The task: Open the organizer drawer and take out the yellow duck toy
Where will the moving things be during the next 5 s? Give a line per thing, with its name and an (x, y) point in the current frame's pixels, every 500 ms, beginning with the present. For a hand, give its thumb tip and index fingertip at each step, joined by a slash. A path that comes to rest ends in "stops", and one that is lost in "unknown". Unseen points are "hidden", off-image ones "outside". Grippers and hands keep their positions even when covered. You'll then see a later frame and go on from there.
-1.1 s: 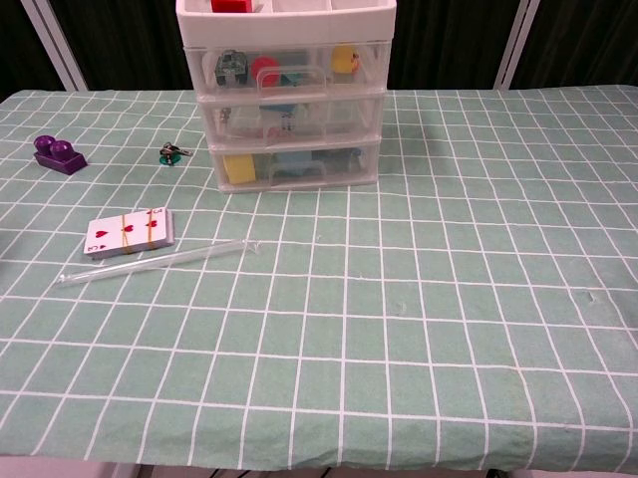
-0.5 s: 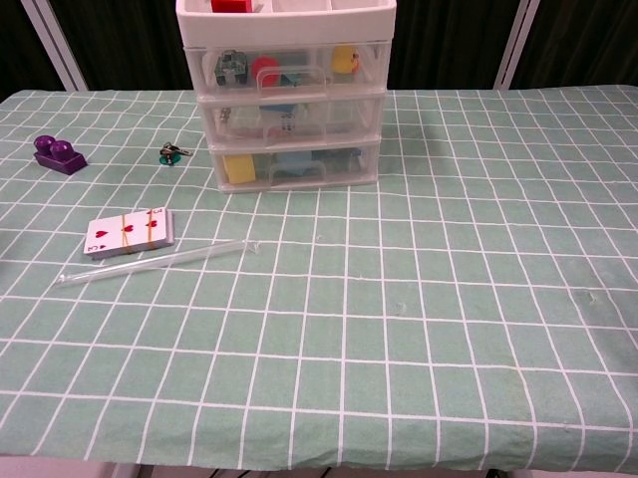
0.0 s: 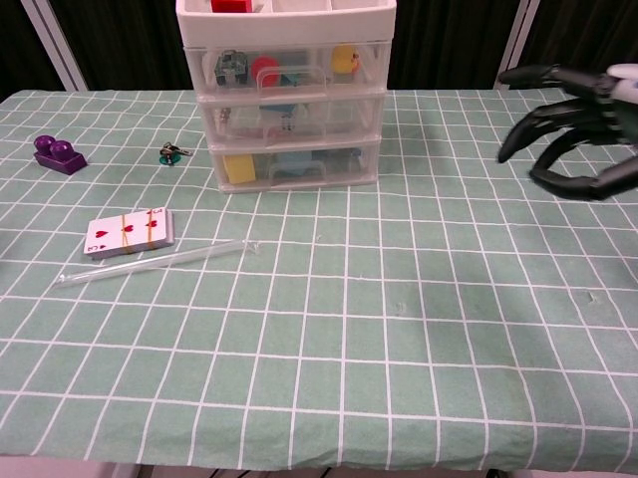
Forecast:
yellow duck toy: (345, 60) (345, 60) (345, 60) (341, 60) (340, 64) (342, 70) (343, 72) (343, 74) (346, 89) (354, 106) (357, 110)
clear plastic drawer: (289, 66) (289, 66) (289, 66) (284, 66) (281, 70) (282, 76) (282, 78) (281, 80) (279, 95) (286, 112) (289, 117)
black and silver robot hand: (532, 174)/(500, 77) (334, 132)/(321, 97) (286, 117)/(274, 88) (275, 110)/(256, 87) (279, 121)/(256, 88) (288, 142)/(264, 89) (317, 100)/(283, 36) (331, 107)/(304, 55) (339, 119)/(302, 96) (363, 146)/(318, 92) (371, 115)/(324, 59)

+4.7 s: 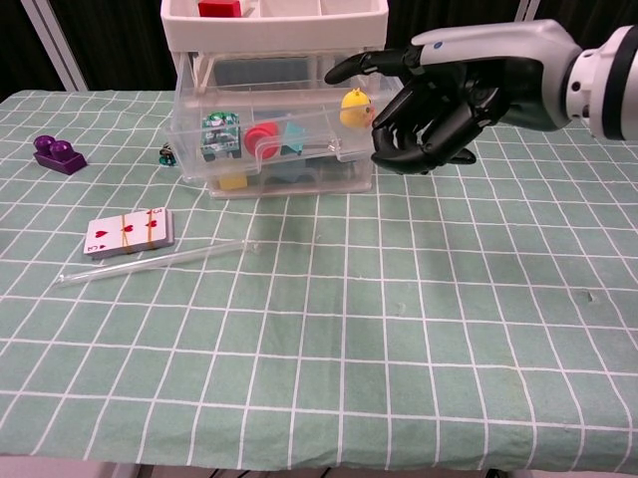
yellow duck toy: (357, 110) (357, 110) (357, 110) (357, 110) (357, 110) (345, 107) (325, 46) (331, 161) (337, 305) (325, 316) (325, 316)
black and silver robot hand: (375, 156)/(327, 80) (369, 87)/(323, 46) (351, 93)/(313, 61) (355, 111)/(321, 83) (368, 119)/(340, 96) (358, 117)/(336, 96) (340, 61)/(314, 30) (347, 176)/(319, 145) (353, 315)/(324, 289) (390, 260)/(303, 180) outside

